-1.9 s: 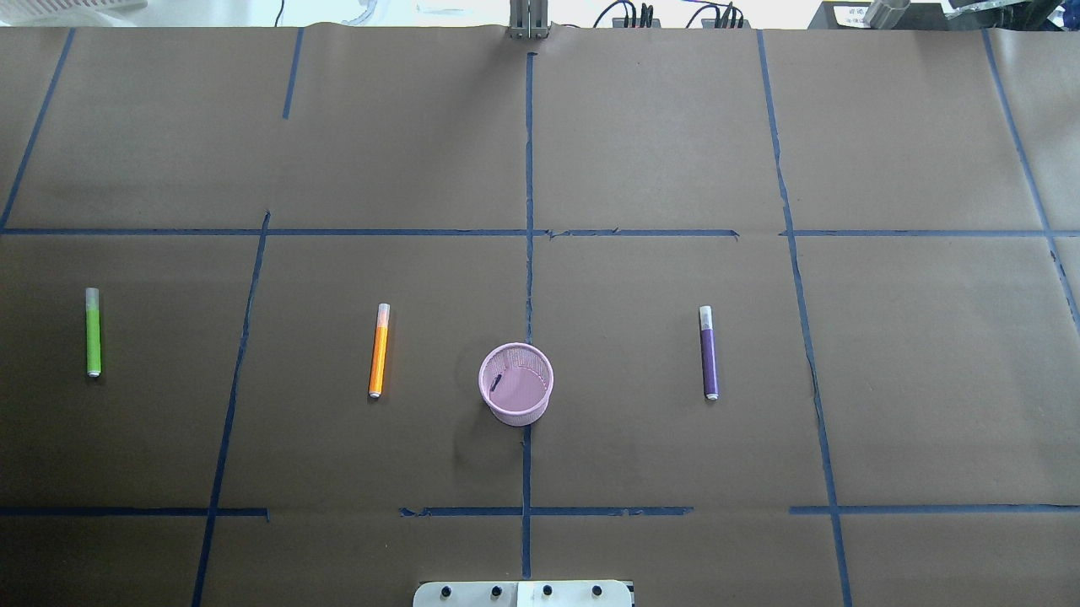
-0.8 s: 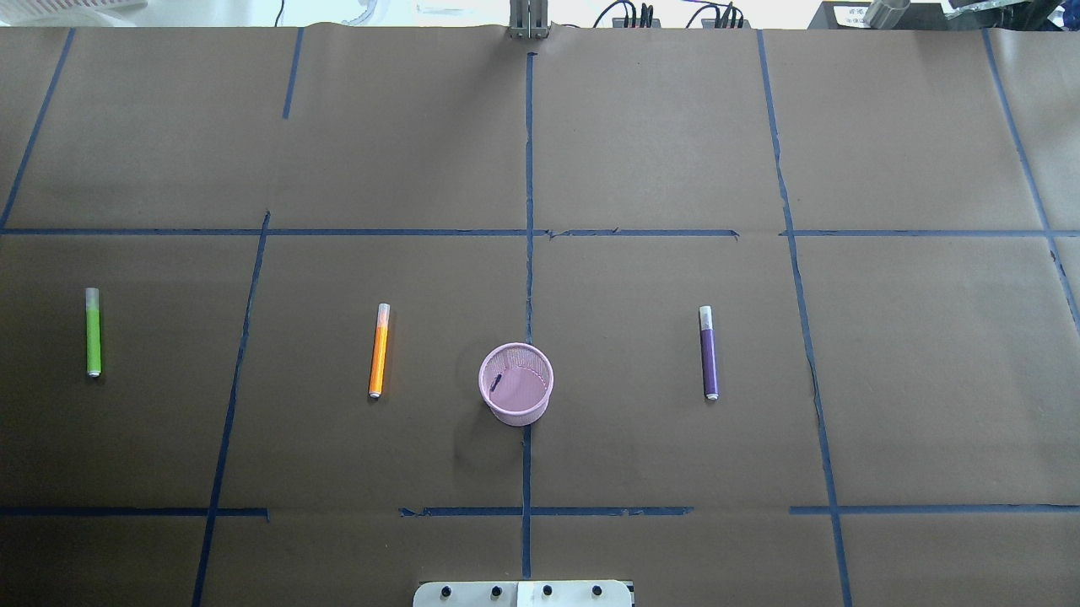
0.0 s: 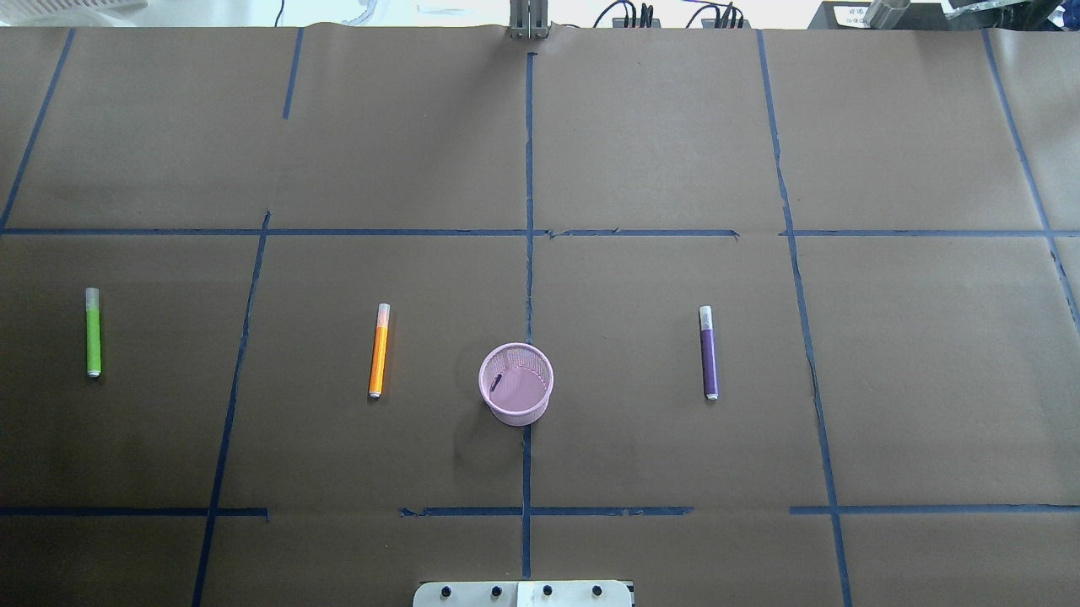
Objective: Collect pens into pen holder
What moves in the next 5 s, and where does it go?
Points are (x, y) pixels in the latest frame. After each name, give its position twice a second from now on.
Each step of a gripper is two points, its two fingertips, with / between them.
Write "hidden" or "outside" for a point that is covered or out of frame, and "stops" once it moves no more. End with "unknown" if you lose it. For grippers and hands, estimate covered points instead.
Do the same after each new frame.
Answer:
robot's left gripper: outside outside/(39, 227) (33, 255)/(99, 256) (51, 268)/(117, 272) (55, 271)/(119, 275) (59, 277)/(122, 280) (59, 290)/(122, 292) (58, 293)/(120, 295) (65, 296)/(125, 296) (76, 297)/(136, 295) (77, 296)/(137, 294)

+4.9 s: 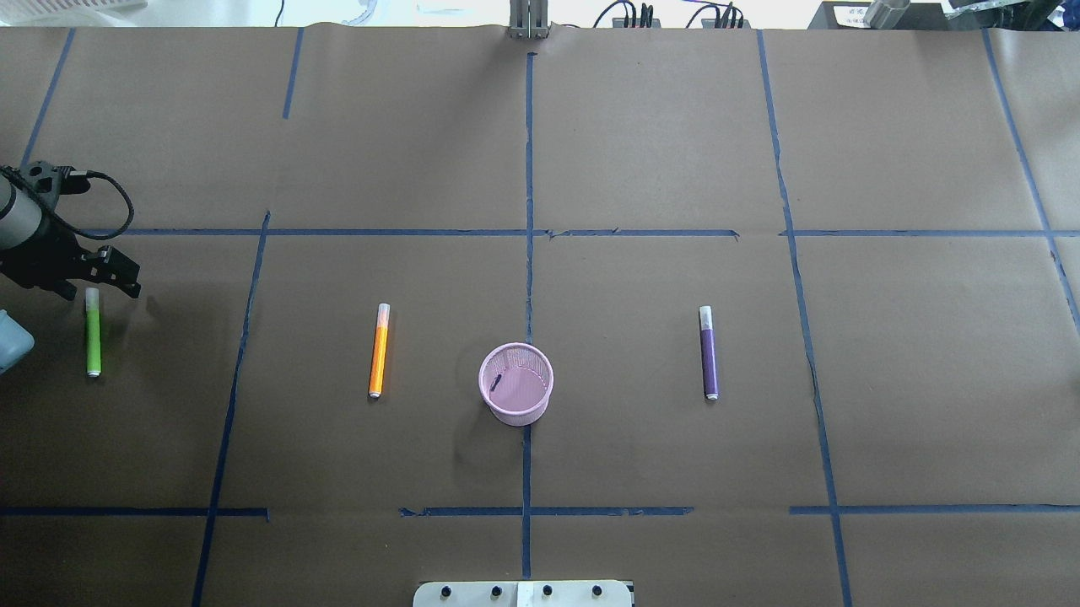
green pen: (93, 332) (93, 332) (92, 333) (95, 334) (105, 333) (97, 306) (122, 237) (201, 171) (322, 164) (415, 213) (472, 280)
robot's left gripper: (77, 296)/(137, 294) (77, 295)/(136, 294) (87, 297)/(131, 296) (102, 298)/(122, 297) (111, 294)/(121, 294) (105, 261)/(115, 262) (125, 194)/(135, 196) (226, 108)/(237, 111) (369, 116)/(380, 119) (479, 165)/(491, 167) (514, 242)/(525, 245)

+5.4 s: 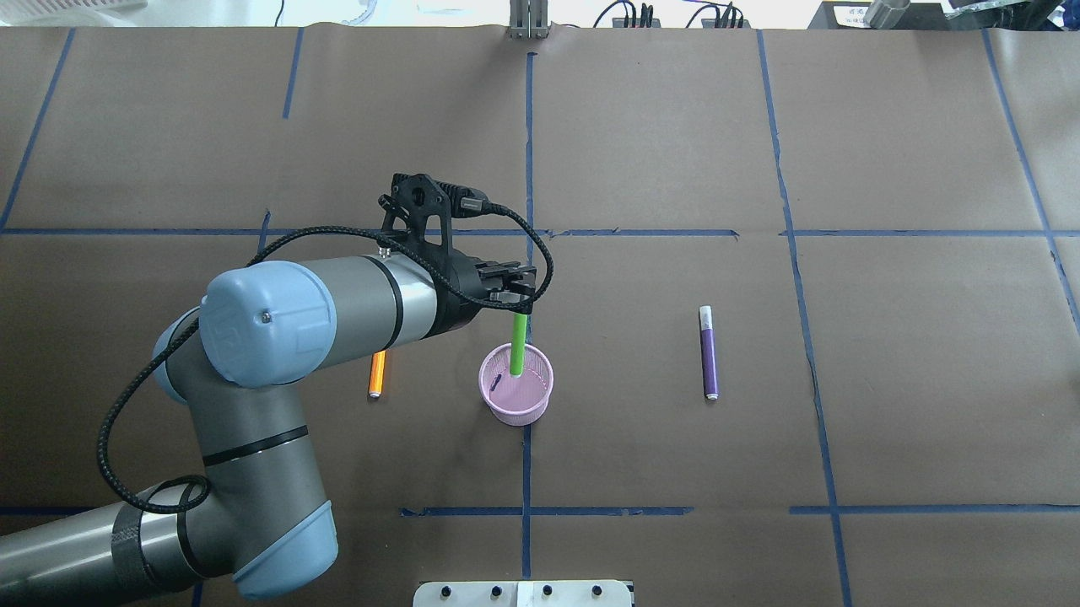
green pen: (518, 334) (513, 343) (512, 354) (519, 370) stops
robot's left gripper: (521, 271)/(532, 274) (515, 280)/(525, 284) (516, 297)/(526, 300) (508, 294)/(541, 305) (489, 286)/(551, 306) (437, 247)/(499, 260) (375, 239)/(438, 246) (343, 250)/(407, 251) (332, 266)/(397, 266) (332, 286)/(395, 288) (339, 291)/(399, 297)
robot's right gripper: outside outside outside outside outside outside outside outside outside outside (1036, 197)/(1046, 193)

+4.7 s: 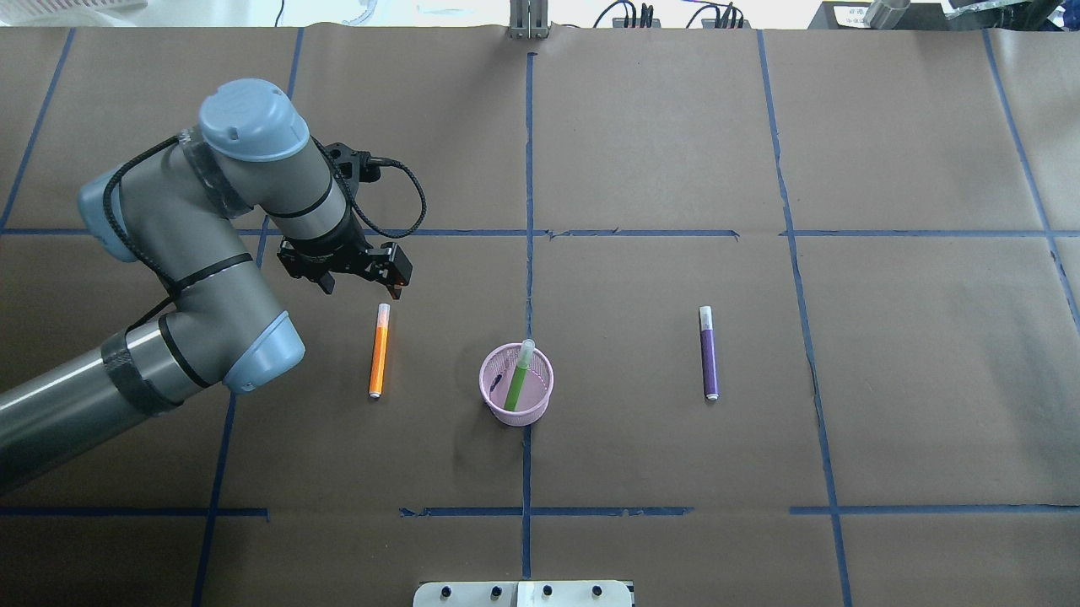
yellow pen: hidden (950, 165) (875, 160) (732, 177) (606, 225) (544, 270) (510, 306) (497, 325) (500, 346) (505, 371) (505, 371)
robot's left gripper: (335, 289)/(396, 294) (342, 299)/(401, 306) (345, 307)/(403, 316) (350, 307)/(407, 316) stops
robot's right gripper: outside (984, 175)/(994, 171) (866, 157)/(877, 153) (720, 168)/(732, 163) (586, 226)/(599, 221) (517, 268)/(530, 262) (491, 309)/(504, 303) (492, 329)/(504, 324) (490, 336)/(506, 329) (476, 338)/(529, 317) (486, 312)/(554, 287)

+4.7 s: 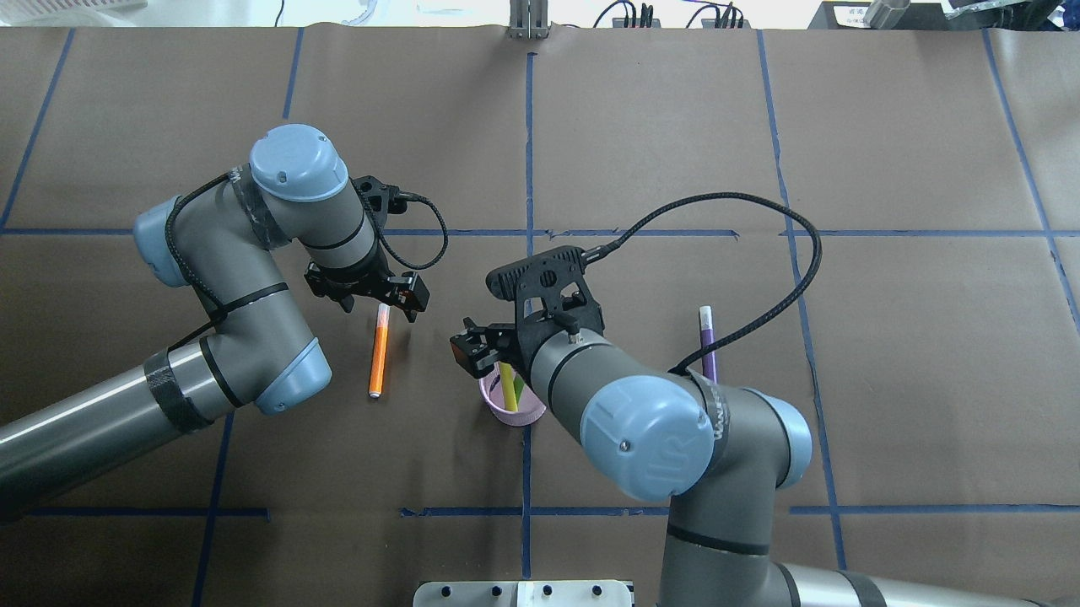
orange pen: (380, 351) (380, 351) (380, 351) (374, 350) (368, 320) (369, 263) (390, 211) (423, 175) (452, 173) (466, 190) (469, 230)
robot's left gripper: (354, 308)/(412, 317) (357, 311)/(408, 319) (358, 314)/(402, 321) (377, 318)/(387, 319) (376, 299)/(386, 301) (370, 221)/(380, 222) (389, 165)/(401, 166) (417, 120)/(429, 120) (445, 120)/(457, 119) (453, 141)/(466, 140) (451, 176)/(464, 176)
robot's right gripper: (471, 328)/(540, 302) (512, 294)/(579, 272) (557, 255)/(625, 238) (569, 238)/(638, 223) (603, 220)/(671, 206) (654, 244)/(722, 231) (673, 281)/(737, 270) (682, 306)/(744, 296) (680, 320)/(741, 311) (682, 330)/(740, 322) (678, 331)/(737, 323)

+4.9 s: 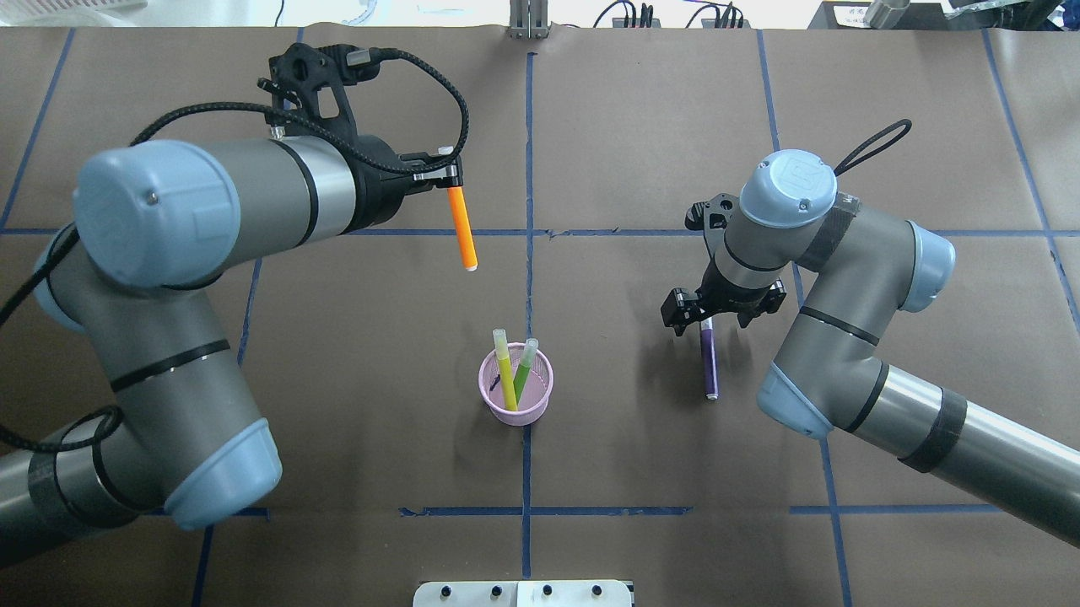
orange pen: (461, 217) (501, 277) (504, 328) (508, 348) (509, 363) (511, 372) stops
robot's left gripper: (448, 168)/(460, 167) (485, 236)/(498, 236) (492, 289)/(505, 290) (498, 312)/(510, 313) (499, 316)/(515, 318) (477, 315)/(538, 322) (463, 288)/(533, 294) (389, 215)/(457, 215) (276, 144)/(346, 146) (170, 100)/(239, 104) (48, 97)/(113, 107)
robot's right gripper: (679, 331)/(737, 323) (676, 332)/(735, 324) (675, 332)/(734, 324) (675, 333)/(734, 325) (674, 334)/(732, 326) (671, 335)/(730, 327) (672, 335)/(728, 329) (676, 335)/(725, 330) (693, 333)/(708, 331) (697, 326)/(708, 325) (690, 311)/(701, 310)

